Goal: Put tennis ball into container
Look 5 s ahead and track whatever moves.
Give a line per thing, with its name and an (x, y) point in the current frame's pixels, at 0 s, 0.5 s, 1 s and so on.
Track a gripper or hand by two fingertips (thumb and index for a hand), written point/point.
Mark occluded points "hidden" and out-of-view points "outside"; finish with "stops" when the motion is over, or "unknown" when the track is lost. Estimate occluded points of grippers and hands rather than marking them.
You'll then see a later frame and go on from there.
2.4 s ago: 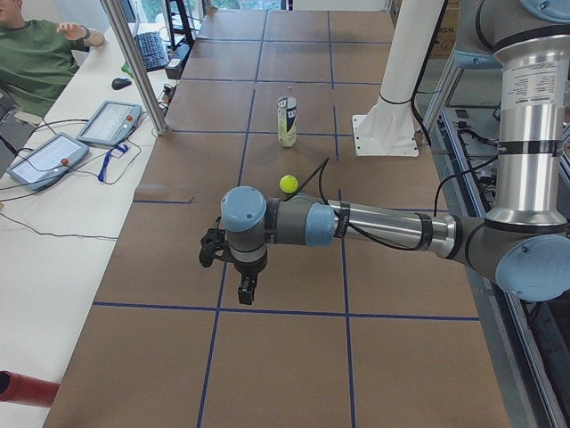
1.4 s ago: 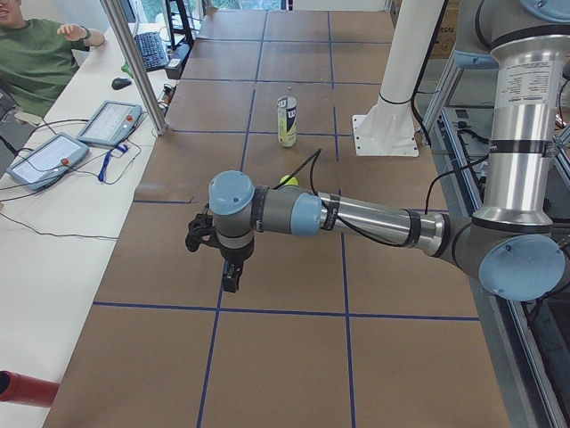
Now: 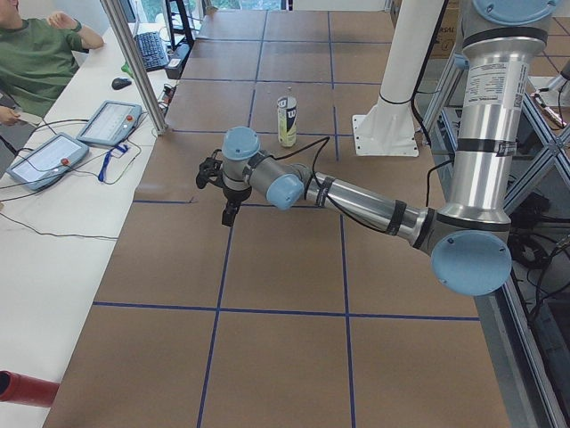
yellow tennis ball: hidden (289, 184) (289, 184) (289, 184) (288, 182) (288, 177) (288, 173) (284, 143) (280, 112) (280, 91) (283, 92)
robot gripper: (227, 225)/(233, 212) (254, 193)/(259, 182) (268, 191)/(272, 179) (280, 191)/(283, 179) (288, 190)/(290, 178) (289, 186)/(291, 174) (290, 181)/(291, 170) (287, 152)/(288, 141) (283, 120)/(284, 109) (284, 99)/(284, 88) (284, 100)/(284, 90)
human hand on the right: (53, 25)/(47, 21) (26, 6)/(20, 4) (29, 11)/(23, 8) (35, 18)/(30, 14) (40, 22)/(34, 18) (41, 22)/(36, 18) (43, 22)/(37, 18) (44, 20)/(38, 15) (45, 17)/(39, 12) (41, 16)/(36, 11) (39, 16)/(34, 11)

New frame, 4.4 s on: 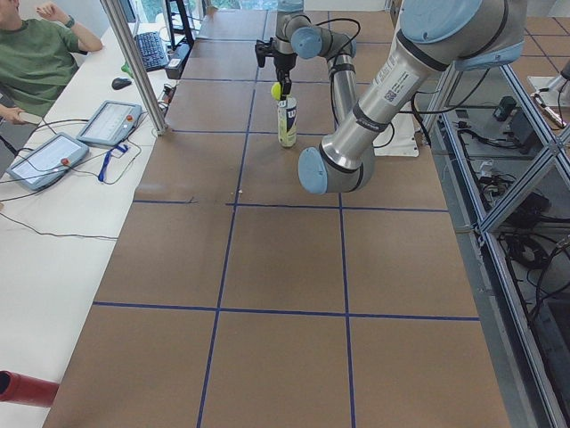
yellow tennis ball: (280, 91) (283, 92) (284, 97) (285, 102) (287, 106) stops
robot gripper: (283, 99)/(284, 88) (285, 100)/(285, 89) (277, 105)/(278, 94) (269, 110)/(271, 98) (259, 118)/(263, 106) (237, 154)/(246, 138) (215, 190)/(229, 169) (196, 225)/(215, 201) (215, 257)/(226, 238) (227, 281)/(235, 265) (231, 294)/(237, 278)
human hand on the left: (24, 111)/(26, 122) (24, 111)/(26, 122) (24, 111)/(24, 123) (24, 111)/(23, 123) (25, 109)/(23, 121) (31, 87)/(32, 96) (37, 65)/(40, 71) (43, 45)/(49, 49) (53, 56)/(59, 62) (58, 67)/(64, 75) (56, 80)/(61, 87)
human hand on the right: (42, 16)/(37, 11) (39, 16)/(34, 11) (40, 16)/(34, 11) (40, 16)/(34, 11) (39, 17)/(33, 13) (34, 28)/(28, 23) (28, 38)/(23, 34) (24, 49)/(20, 45) (45, 55)/(40, 57) (58, 62)/(53, 68) (59, 71)/(58, 77)

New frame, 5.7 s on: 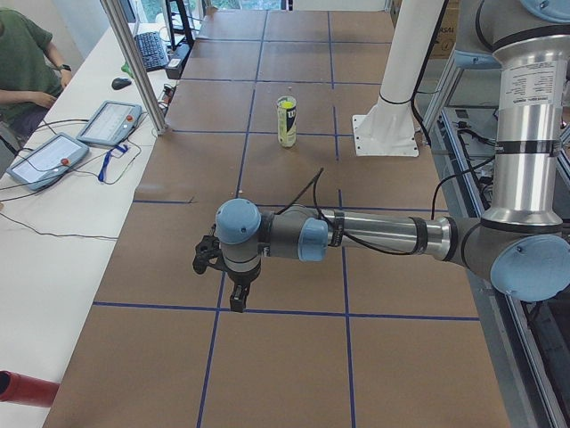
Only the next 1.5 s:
human hand on the left: (53, 97)/(57, 103) (46, 106)/(49, 112) (38, 115)/(40, 122) (32, 122)/(34, 129)
human hand on the right: (61, 83)/(64, 90) (81, 71)/(85, 77) (101, 59)/(107, 63) (116, 50)/(123, 53)

